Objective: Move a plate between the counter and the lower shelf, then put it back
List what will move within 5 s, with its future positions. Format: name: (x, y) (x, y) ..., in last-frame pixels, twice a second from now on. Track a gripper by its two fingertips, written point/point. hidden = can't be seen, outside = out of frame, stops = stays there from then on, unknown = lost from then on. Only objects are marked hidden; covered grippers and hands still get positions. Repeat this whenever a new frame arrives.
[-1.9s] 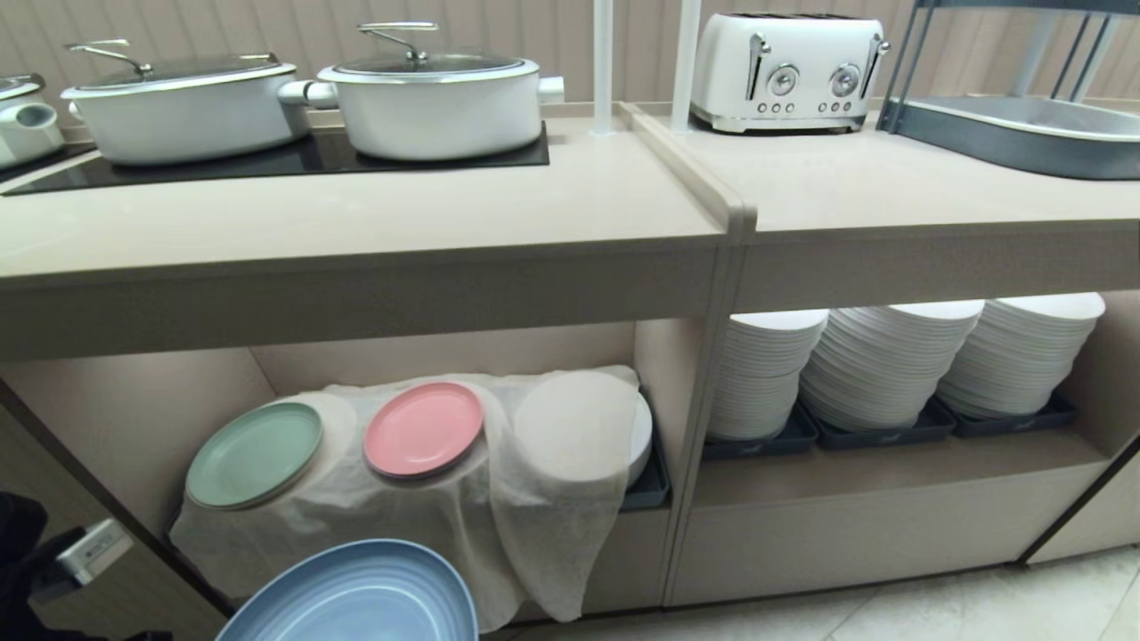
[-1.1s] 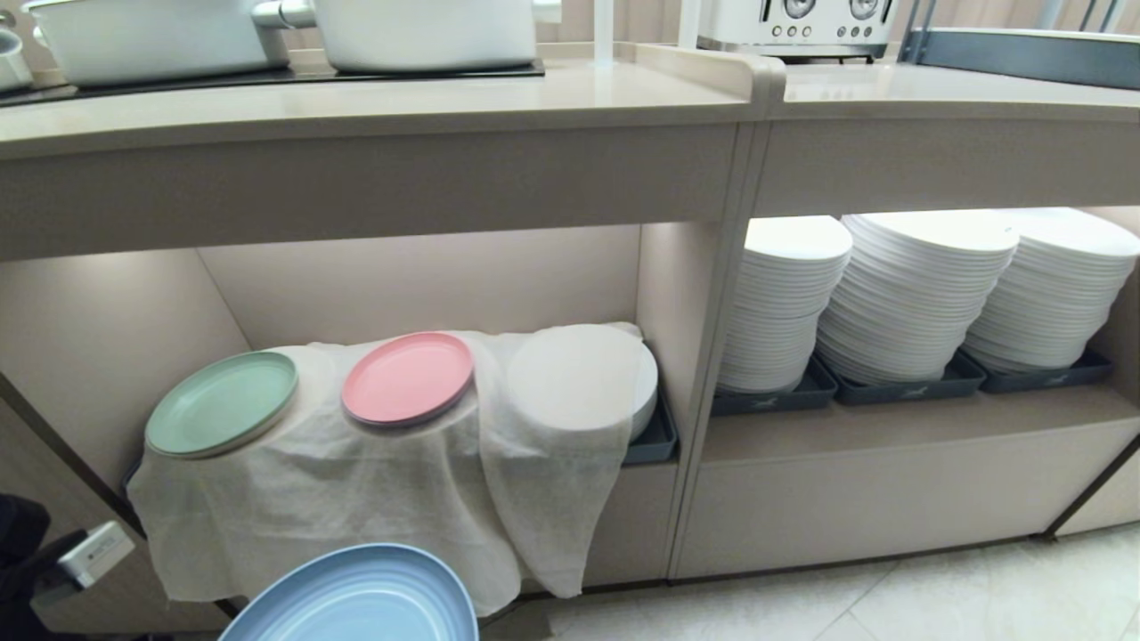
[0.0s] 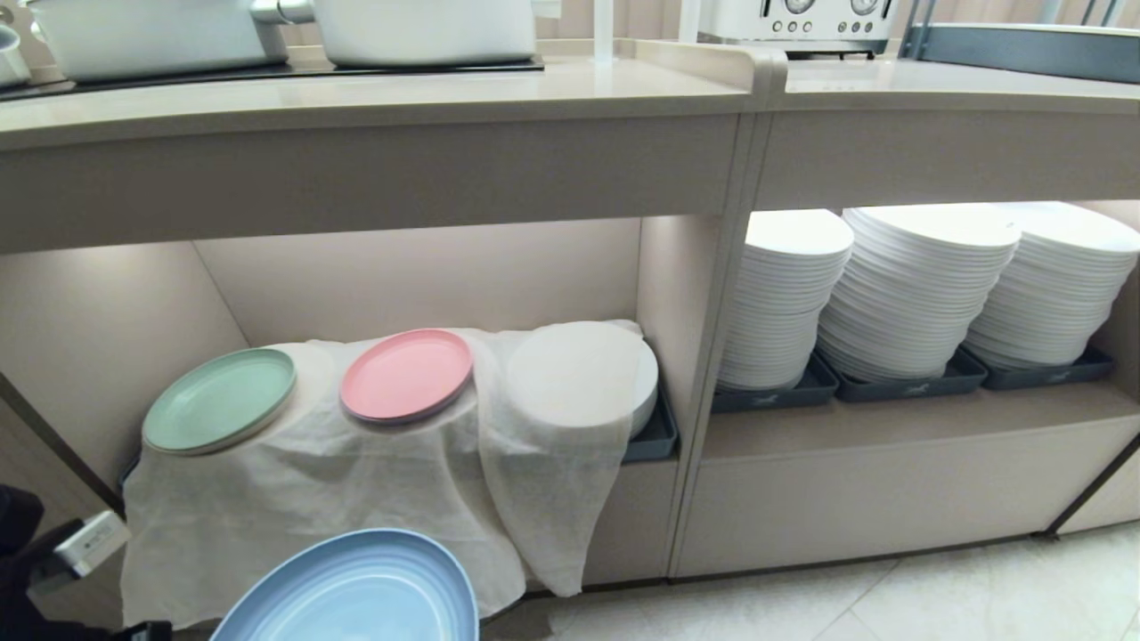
blue plate: (340, 639) (365, 604) (406, 558) (452, 510) (511, 454) (541, 435) (562, 413) (571, 401) (576, 387) (582, 377) (587, 367)
robot's left gripper: outside (236, 633)/(242, 630) (298, 567)/(303, 565) (354, 511)/(359, 508) (426, 465)/(430, 462) (464, 454)/(467, 451) (488, 432)/(492, 430) (500, 422)/(503, 420) (511, 408)/(514, 405) (524, 395)/(526, 393) (527, 385)/(530, 383)

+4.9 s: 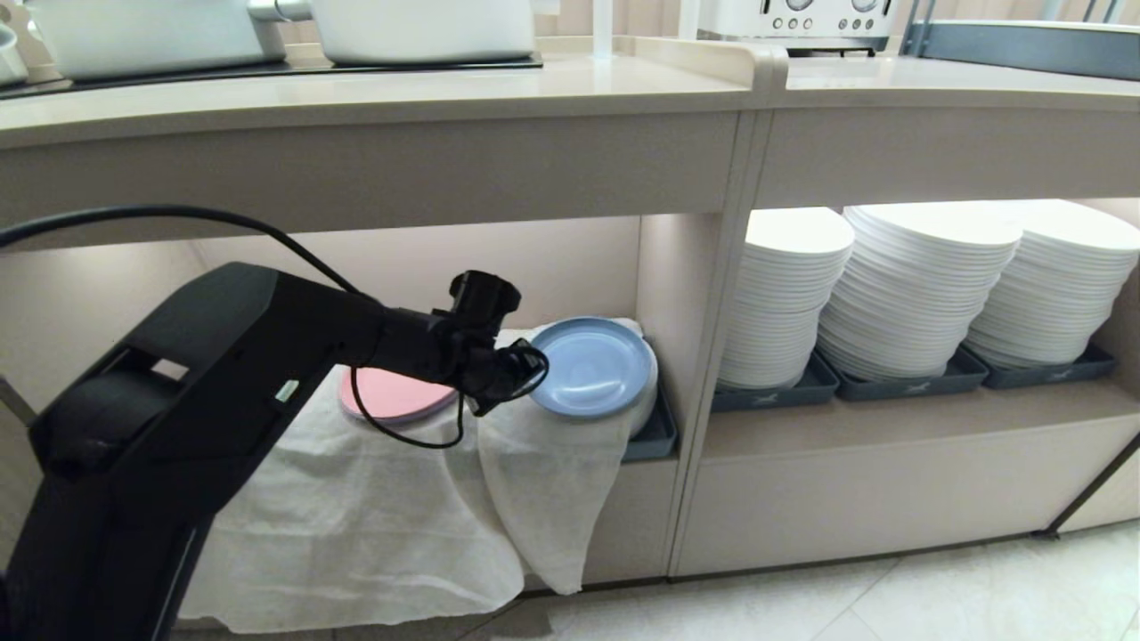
robot's left gripper: (526, 386)/(529, 384) (529, 389)/(532, 387) (530, 384)/(533, 382) (529, 385)/(532, 383) (529, 385)/(532, 383) (529, 385)/(532, 383) (520, 394)/(541, 377) (512, 399)/(550, 369) (509, 398)/(554, 362) (509, 393)/(557, 354) (501, 405)/(554, 365)

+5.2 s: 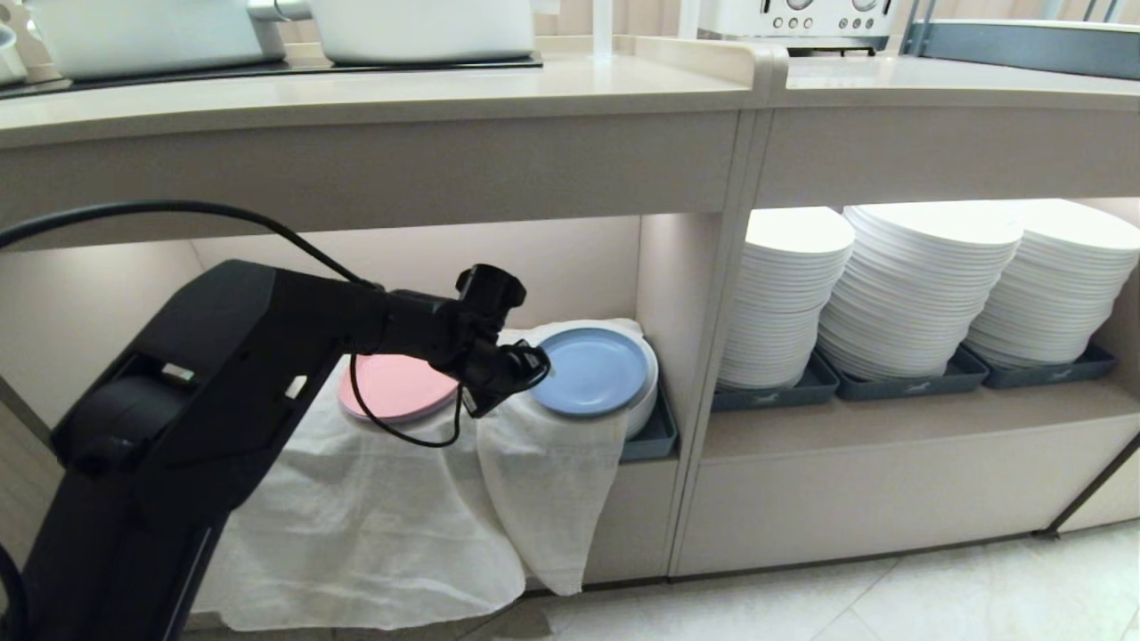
robot's left gripper: (497, 412)/(551, 371) (485, 429)/(543, 388) (493, 431)/(531, 403) (503, 434)/(505, 432) (487, 469)/(489, 468) (449, 514)/(452, 513) (388, 553)/(390, 551) (335, 566)/(338, 565) (278, 592)/(282, 591) (190, 625)/(193, 625) outside

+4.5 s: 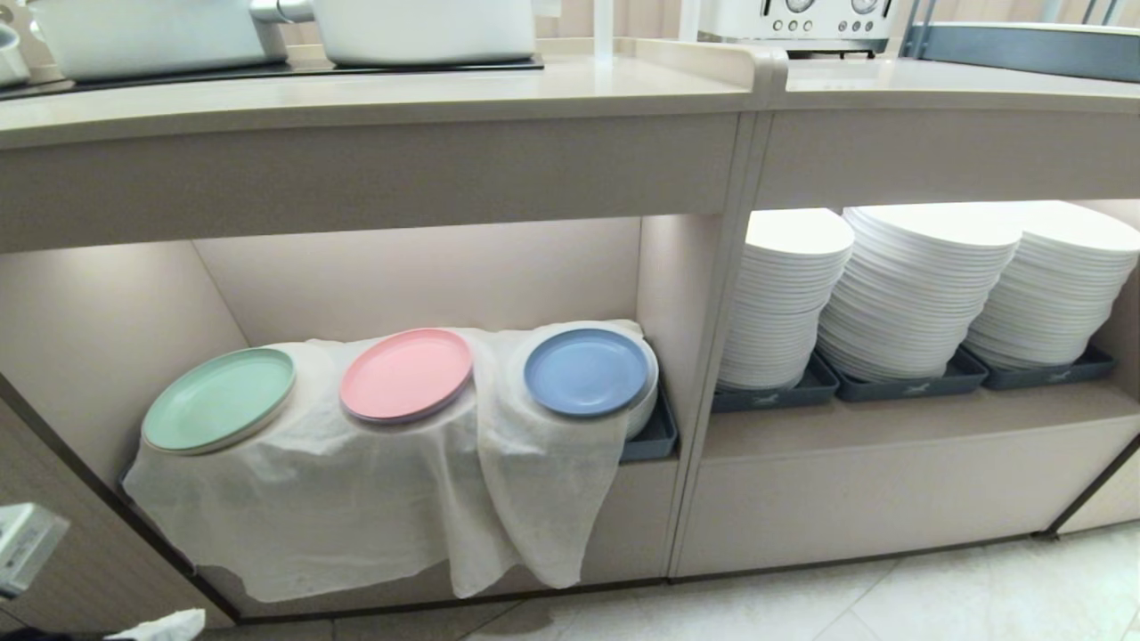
robot's left gripper: (195, 621)/(198, 620) outside outside outside stops

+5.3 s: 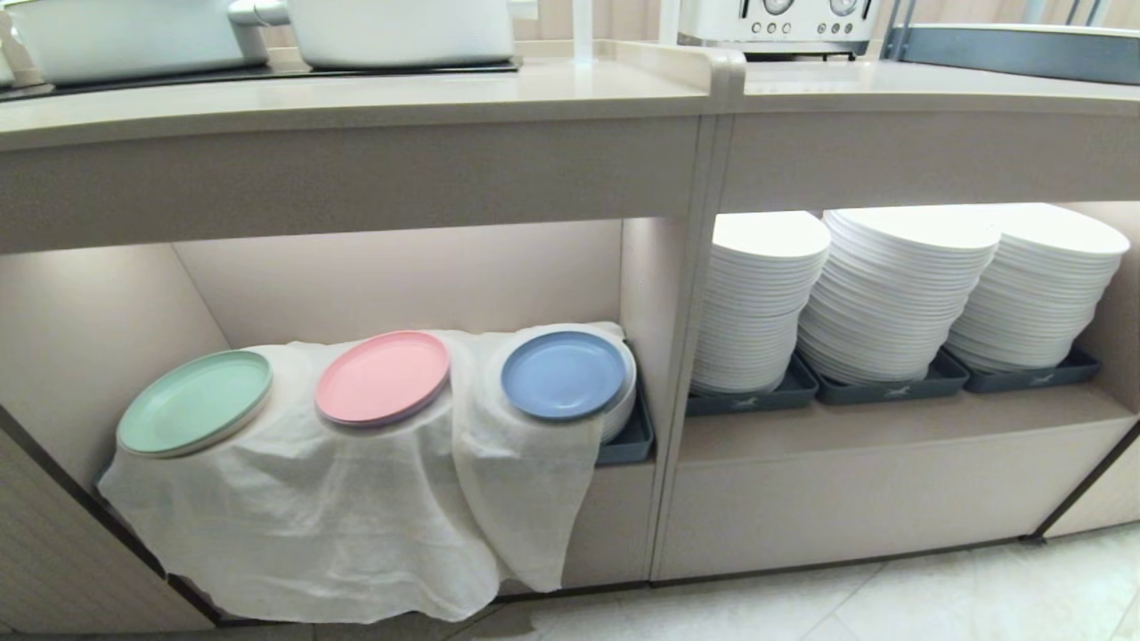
blue plate: (563, 374) (511, 376) stops
robot's left gripper: outside outside outside outside outside outside outside (43, 596)/(47, 598) (167, 505)/(171, 506) (276, 486)/(279, 487) (369, 461)/(372, 461)

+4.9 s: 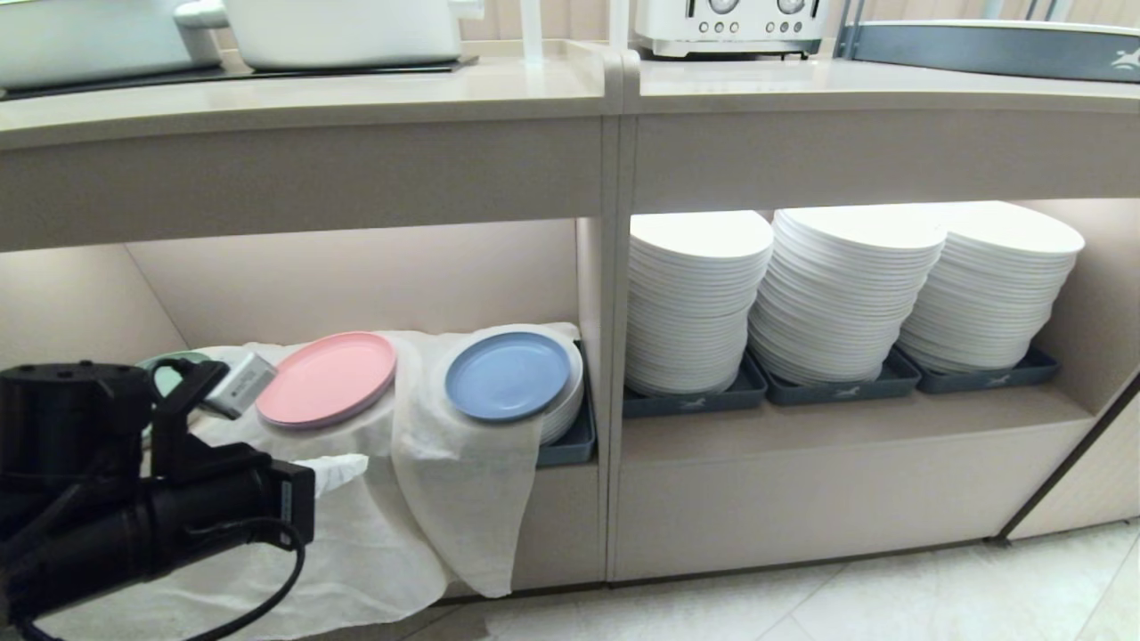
robot's left gripper: (361, 462)/(364, 462) (405, 445)/(407, 445) (410, 443)/(412, 443) (428, 428)/(430, 427) (443, 423)/(445, 422) (446, 425)/(448, 424) (429, 428)/(462, 416) (422, 427)/(477, 407) (427, 416)/(489, 393) stops

